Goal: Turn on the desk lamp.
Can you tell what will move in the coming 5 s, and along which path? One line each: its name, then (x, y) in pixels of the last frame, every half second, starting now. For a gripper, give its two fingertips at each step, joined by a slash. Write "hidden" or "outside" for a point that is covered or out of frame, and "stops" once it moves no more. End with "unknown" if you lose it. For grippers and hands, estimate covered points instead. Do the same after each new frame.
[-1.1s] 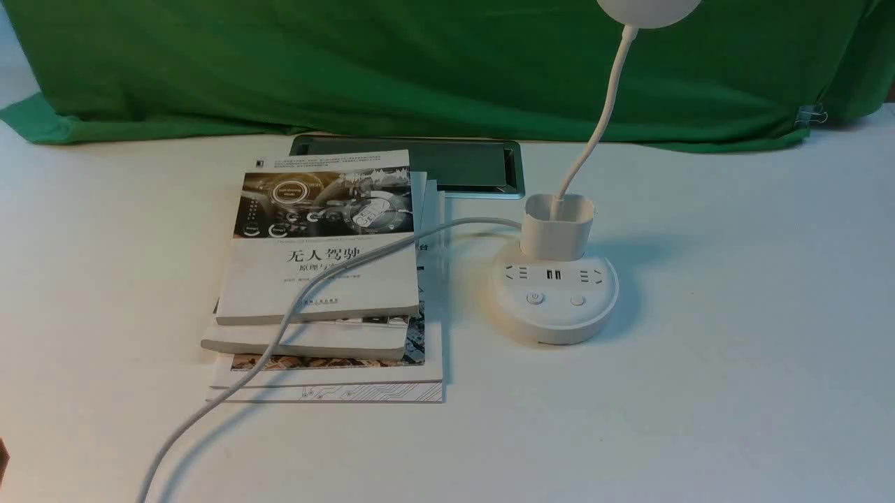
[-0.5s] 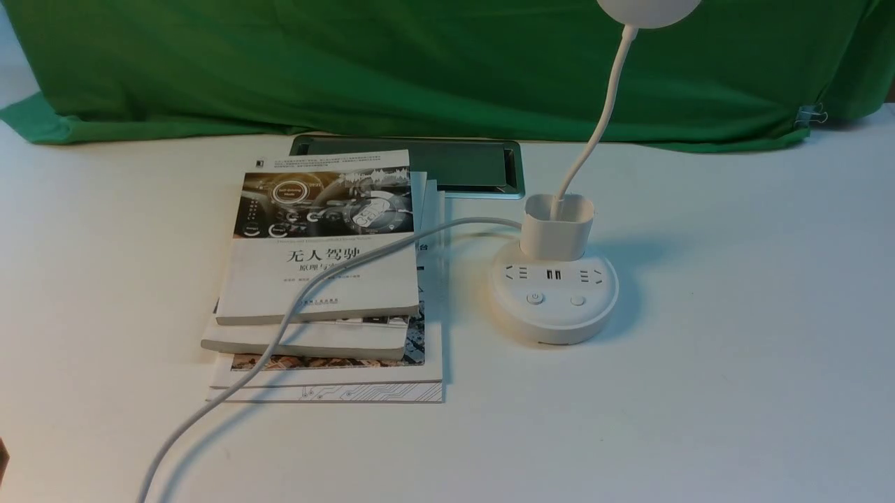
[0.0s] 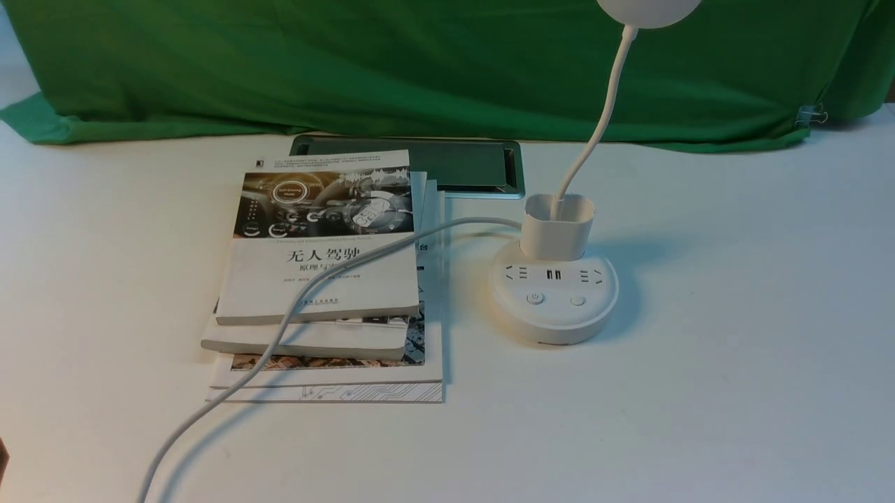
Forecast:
robot's right gripper: outside outside outside outside (786, 258)/(789, 256) (607, 291)/(609, 289) (578, 290)/(581, 289) (581, 295)/(583, 294) (573, 302)/(576, 300) (591, 274)/(594, 272) (745, 232)/(752, 228)

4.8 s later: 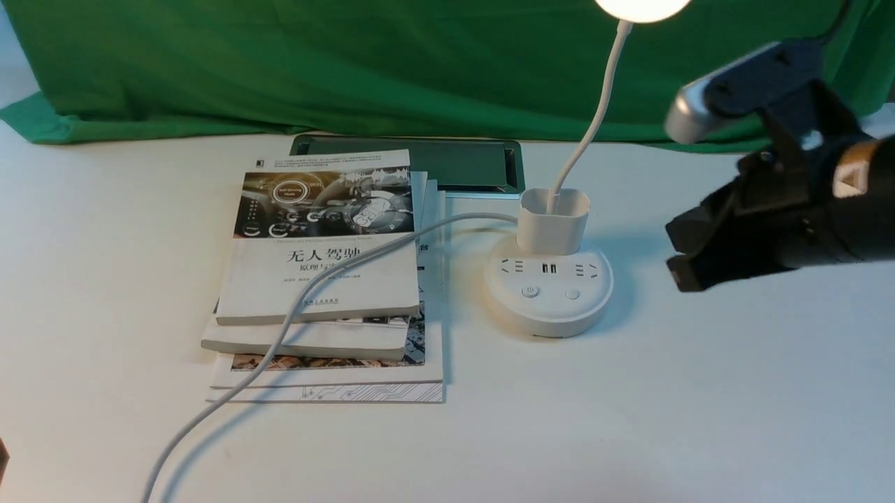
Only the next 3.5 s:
robot's right gripper: (675, 232)/(680, 229) (880, 267)/(892, 261) outside outside outside stops

